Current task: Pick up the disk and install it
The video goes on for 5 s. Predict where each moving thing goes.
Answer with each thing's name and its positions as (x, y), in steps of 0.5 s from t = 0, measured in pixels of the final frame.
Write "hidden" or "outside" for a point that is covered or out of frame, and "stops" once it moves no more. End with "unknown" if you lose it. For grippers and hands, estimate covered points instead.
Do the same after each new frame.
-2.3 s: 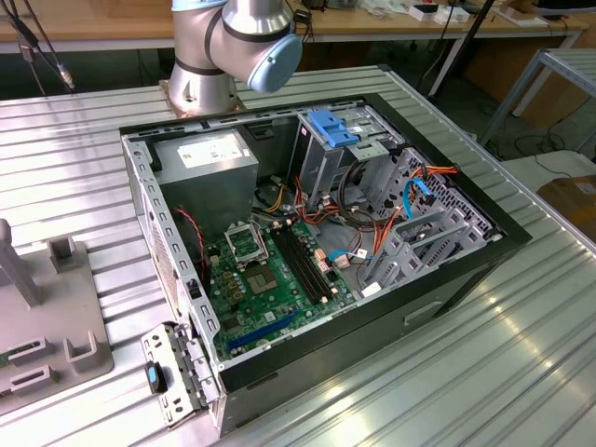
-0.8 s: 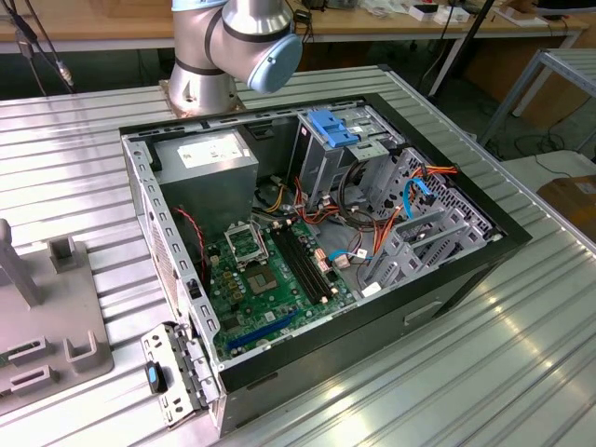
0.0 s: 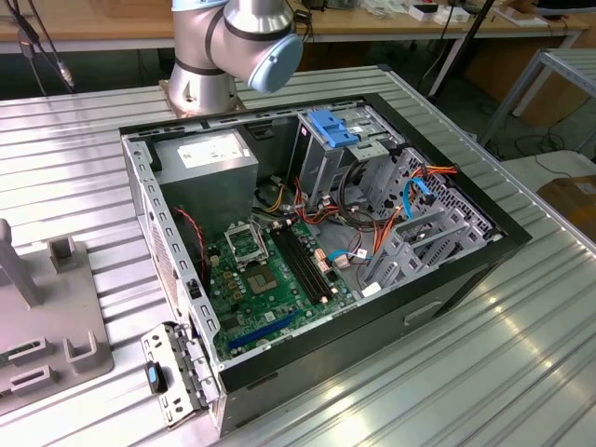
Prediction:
hard drive in blue caddy: hidden hidden (6, 108) (10, 98) (15, 82) (17, 79) (18, 76) stops

